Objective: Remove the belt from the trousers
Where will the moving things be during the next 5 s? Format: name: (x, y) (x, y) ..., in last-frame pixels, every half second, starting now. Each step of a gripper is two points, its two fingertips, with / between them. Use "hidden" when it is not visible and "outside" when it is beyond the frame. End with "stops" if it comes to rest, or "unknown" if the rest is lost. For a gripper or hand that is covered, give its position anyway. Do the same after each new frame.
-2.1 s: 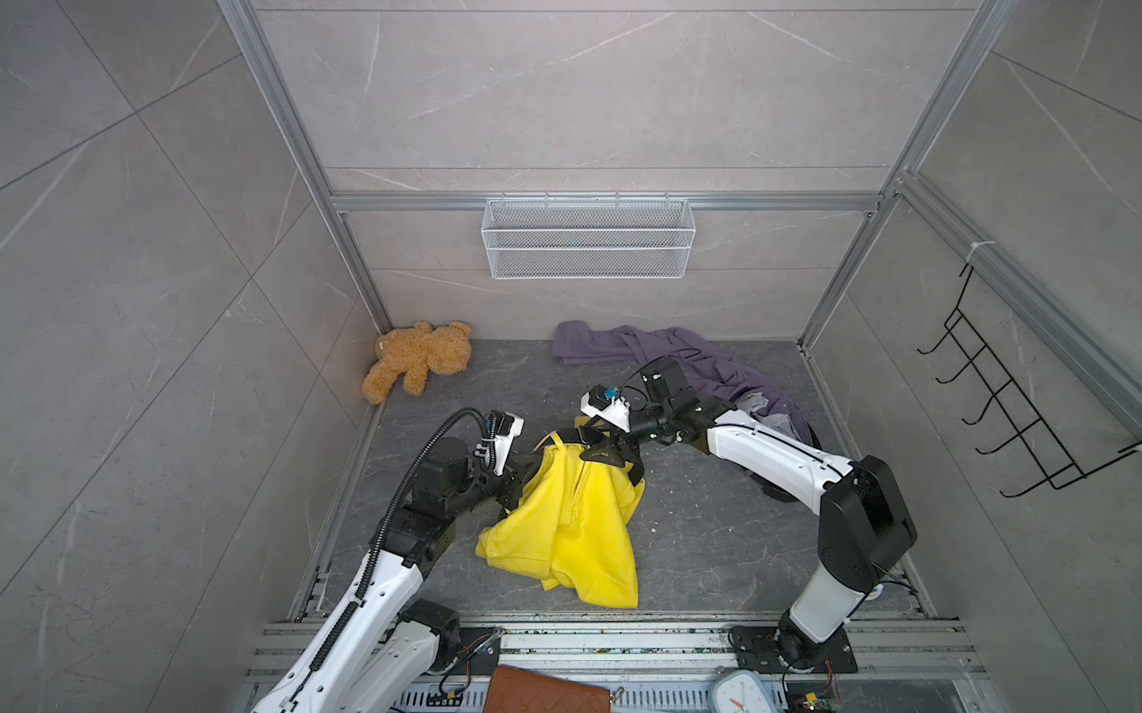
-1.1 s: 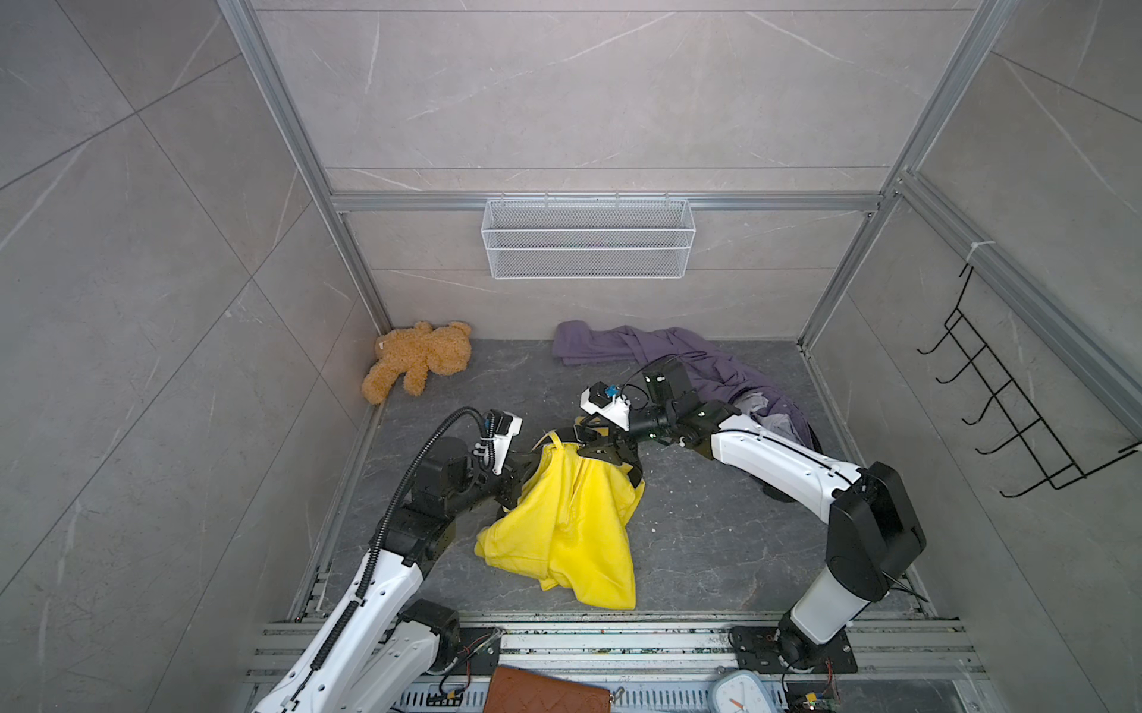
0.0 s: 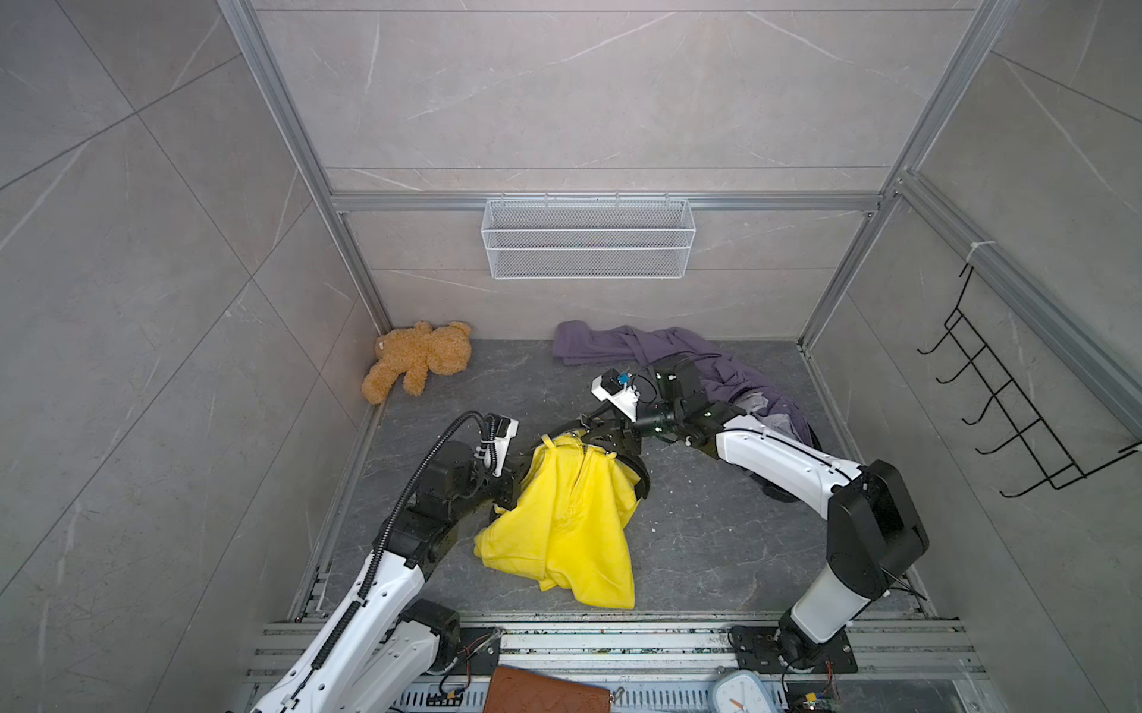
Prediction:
yellow trousers: (566, 524) (564, 519) (560, 520) (548, 515) (567, 512) (567, 515) (576, 504) stops
black belt: (575, 460) (571, 456) (559, 453) (537, 456) (564, 447) (564, 447) (580, 438) (588, 434) stops
robot's left gripper: (526, 460)/(527, 460) (509, 460)/(510, 460) (484, 461)/(485, 461) (474, 470)/(475, 470) (523, 428)/(524, 428) (519, 425)/(521, 426) (491, 414)/(536, 430) (554, 403)/(583, 430) (556, 395)/(580, 425) (567, 393)/(576, 406) (572, 403)/(573, 404)
robot's right gripper: (583, 437)/(586, 421) (592, 427)/(597, 412) (602, 420)/(607, 408) (623, 392)/(632, 381) (582, 427)/(590, 401) (577, 439)/(578, 431) (598, 411)/(601, 404) (605, 410)/(609, 403) stops

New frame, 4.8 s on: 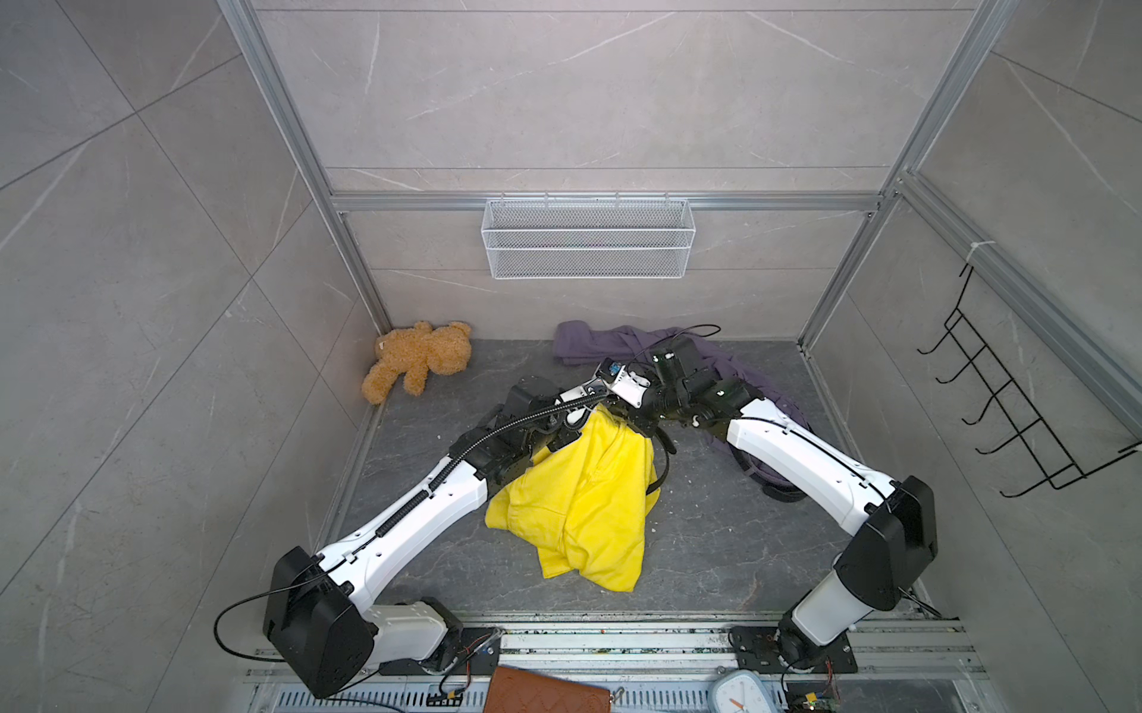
black belt: (592, 438) (587, 450) (585, 453) (585, 453) (583, 453) (583, 453) (581, 452) (577, 449) (564, 449) (555, 448) (535, 444)
robot's left gripper: (570, 396)/(577, 406) (565, 419)/(566, 421) (564, 421)/(566, 422) (563, 420)/(564, 422) (563, 419)/(564, 420) (560, 418)/(561, 419) (557, 418)/(558, 419) (549, 417)/(551, 419) (529, 417)/(531, 418) (517, 421)/(518, 422) (451, 415)/(452, 415)
robot's right gripper: (610, 410)/(613, 403) (608, 428)/(616, 394) (601, 448)/(601, 411) (596, 444)/(601, 413) (591, 446)/(598, 417) (592, 440)/(596, 422) (593, 438)/(597, 420) (602, 429)/(607, 412) (608, 421)/(613, 406) (608, 422)/(612, 407) (634, 409)/(642, 396)

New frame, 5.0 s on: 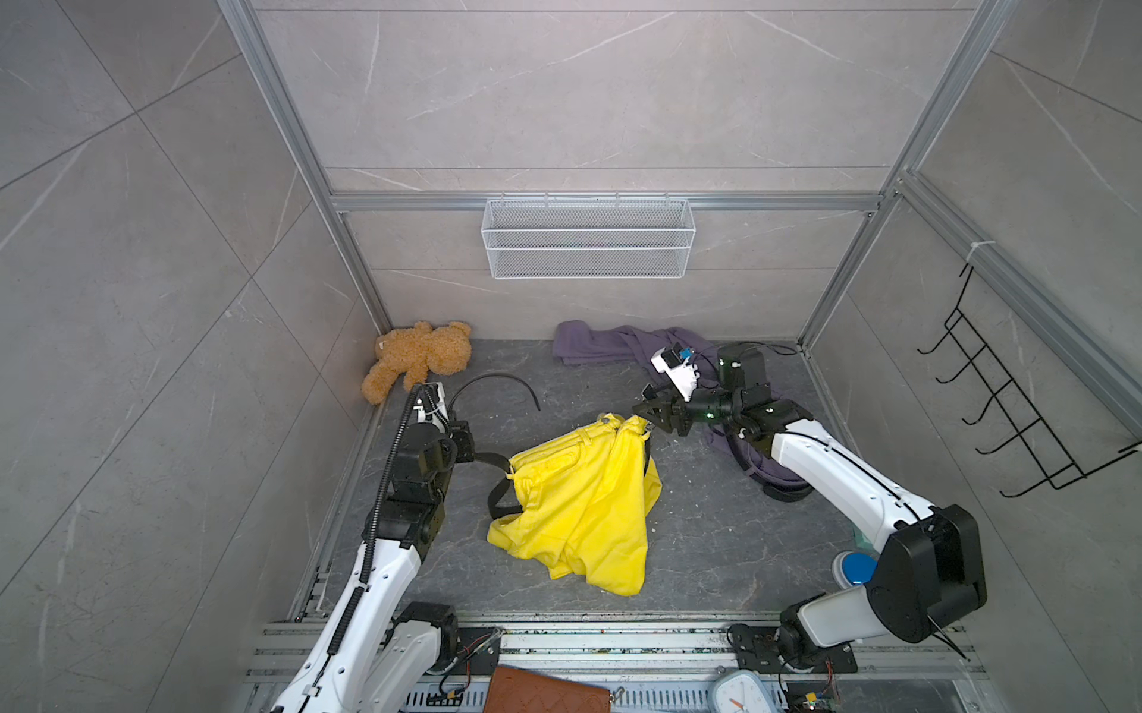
yellow trousers: (583, 503) (582, 502) (576, 507) (576, 508) (575, 508) (583, 506) (612, 499) stops
black belt: (534, 444) (543, 445) (553, 447) (553, 447) (550, 450) (555, 454) (573, 458) stops
robot's left gripper: (451, 415)/(452, 415) (445, 412)/(492, 409) (461, 421)/(508, 419) (517, 396)/(560, 406) (520, 391)/(563, 402) (526, 385)/(567, 403) (531, 400)/(569, 426) (552, 413)/(585, 438) (560, 419)/(588, 440) (579, 430)/(580, 431) (563, 416)/(591, 442)
robot's right gripper: (634, 409)/(642, 397) (614, 402)/(623, 392) (559, 422)/(584, 401) (616, 464)/(646, 456) (603, 474)/(620, 473) (617, 452)/(620, 450) (621, 427)/(624, 423) stops

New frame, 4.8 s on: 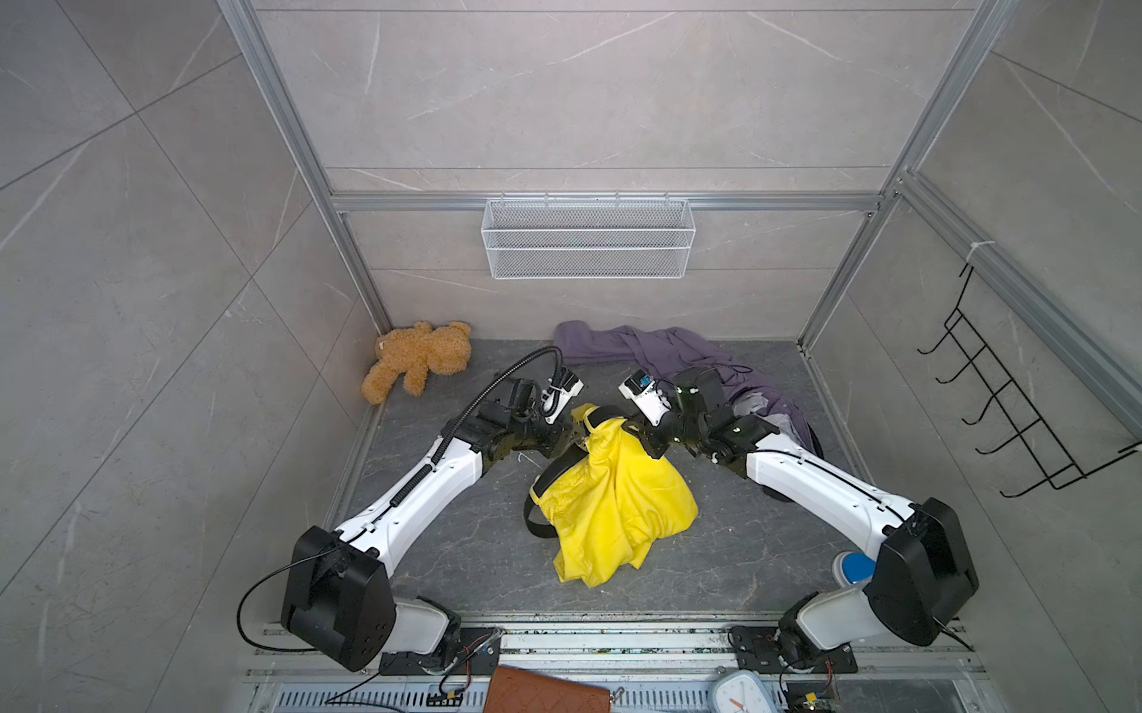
yellow trousers: (614, 499) (614, 497) (619, 494) (619, 501) (617, 499) (627, 479) (660, 456) (666, 453) (657, 455) stops
black belt: (576, 458) (585, 453) (592, 449) (589, 449) (585, 449) (578, 439) (571, 404) (546, 394) (555, 406) (555, 417) (555, 417)
robot's left gripper: (567, 421)/(583, 434) (565, 415)/(592, 445) (590, 425)/(598, 438) (576, 427)/(587, 440) (570, 422)/(581, 435) (542, 420)/(555, 432) (450, 406)/(469, 410) (403, 422)/(423, 419) (471, 413)/(519, 423) (571, 383)/(605, 412) (592, 363)/(605, 378)
robot's right gripper: (623, 425)/(625, 422) (622, 423)/(624, 420) (624, 416)/(625, 413) (620, 426)/(637, 400) (608, 451)/(618, 435) (653, 407)/(654, 406) (694, 399)/(696, 398) (711, 399)/(712, 399) (667, 400)/(669, 399) (654, 402)/(655, 401) (654, 404)/(655, 403)

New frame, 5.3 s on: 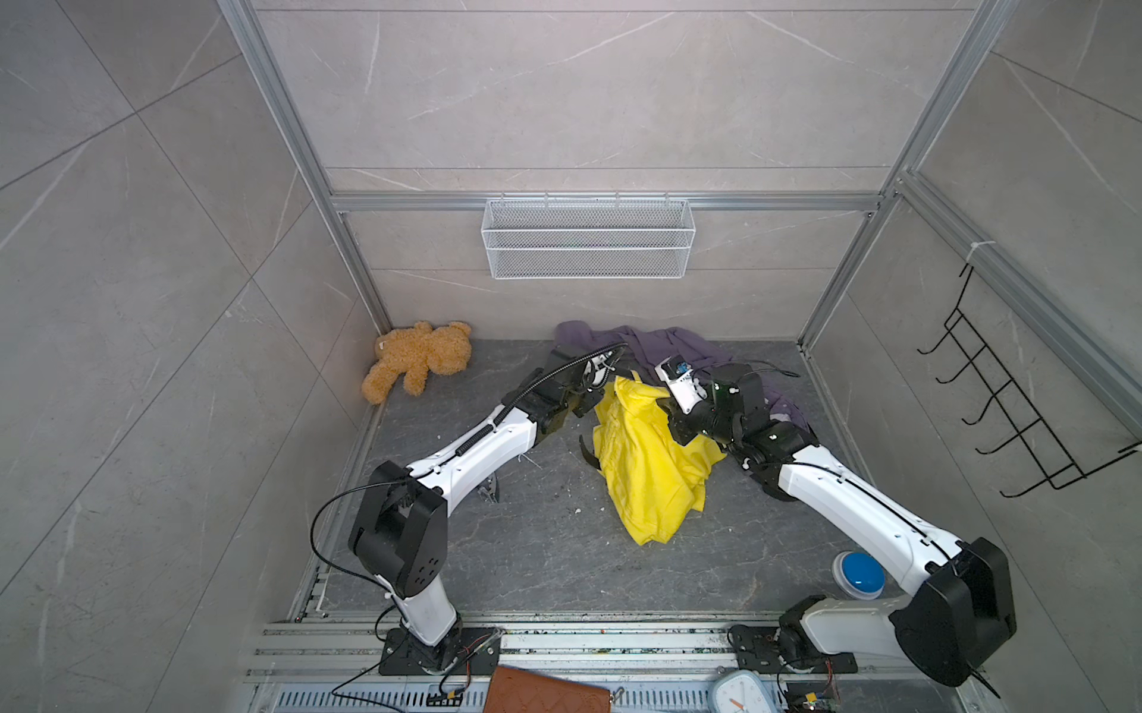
yellow trousers: (655, 456) (656, 455) (658, 449) (657, 451) (583, 455) (566, 460) (572, 461) (567, 455) (553, 436) (510, 428) (480, 431)
black belt: (555, 417) (496, 416) (434, 406) (414, 453) (427, 476) (415, 476) (402, 470) stops
robot's left gripper: (588, 375)/(589, 376) (419, 355)/(421, 355) (341, 371)/(342, 370) (364, 380)/(365, 379) (395, 406)/(405, 404) (395, 405)/(442, 399) (554, 423)/(590, 446) (608, 447)/(637, 473) (580, 430)/(582, 432) (446, 360)/(449, 361) (396, 378)/(401, 378)
robot's right gripper: (658, 401)/(659, 400) (675, 394)/(676, 393) (682, 394)/(684, 393) (668, 396)/(669, 395) (534, 393)/(535, 393) (511, 388)/(537, 374) (664, 369)/(702, 370) (684, 375)/(722, 378) stops

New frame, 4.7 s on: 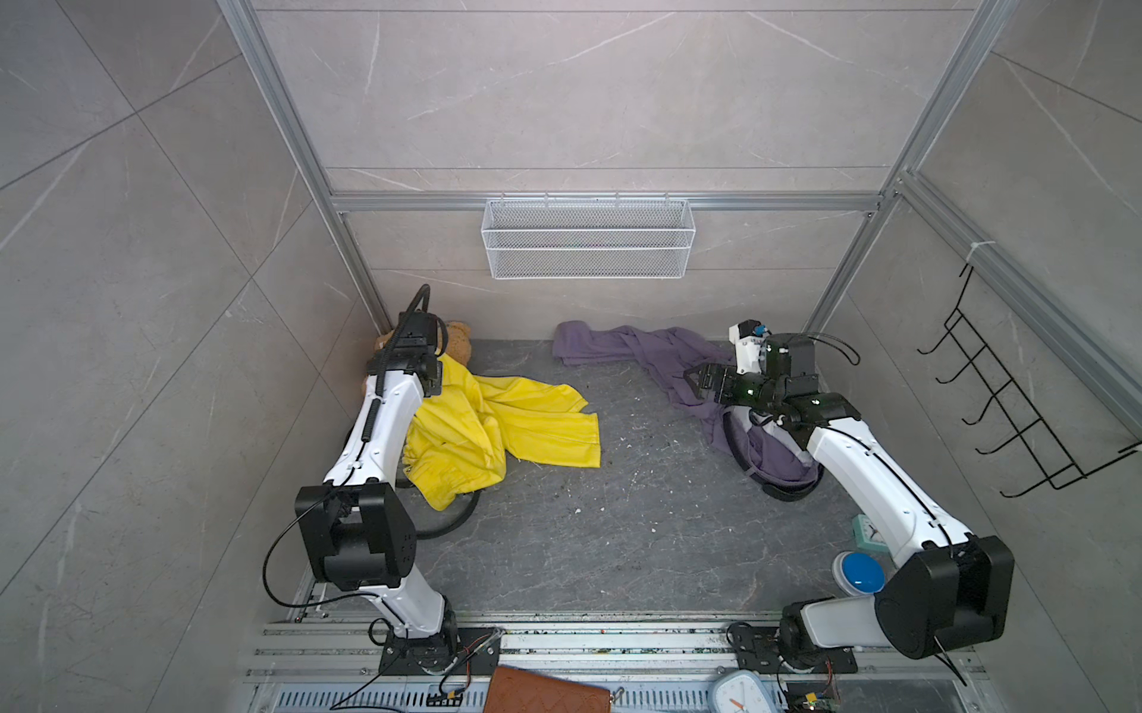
yellow trousers: (485, 428) (476, 433) (475, 435) (470, 434) (466, 433) (464, 433) (461, 427) stops
purple trousers: (708, 392) (708, 392) (708, 392) (684, 402) (655, 419) (636, 440) (633, 442) (633, 439) (633, 433) stops
black belt: (773, 455) (773, 455) (773, 455) (744, 466) (709, 484) (669, 507) (664, 510) (661, 496) (657, 471) (651, 467) (644, 472)
robot's left gripper: (408, 381)/(411, 381) (392, 393)/(427, 393) (422, 377)/(473, 377) (466, 391)/(513, 392) (464, 395)/(512, 397) (487, 400)/(533, 404) (529, 417)/(572, 427) (538, 418)/(580, 427) (567, 404)/(606, 424) (593, 424)/(632, 452) (608, 413)/(612, 415)
robot's right gripper: (685, 375)/(721, 378) (684, 379)/(721, 383) (714, 385)/(753, 395) (691, 406)/(720, 417) (612, 467)/(639, 468) (624, 446)/(656, 444) (667, 483)/(701, 474) (677, 480)/(681, 478) (677, 427)/(683, 424) (670, 413)/(675, 409) (665, 420)/(670, 416)

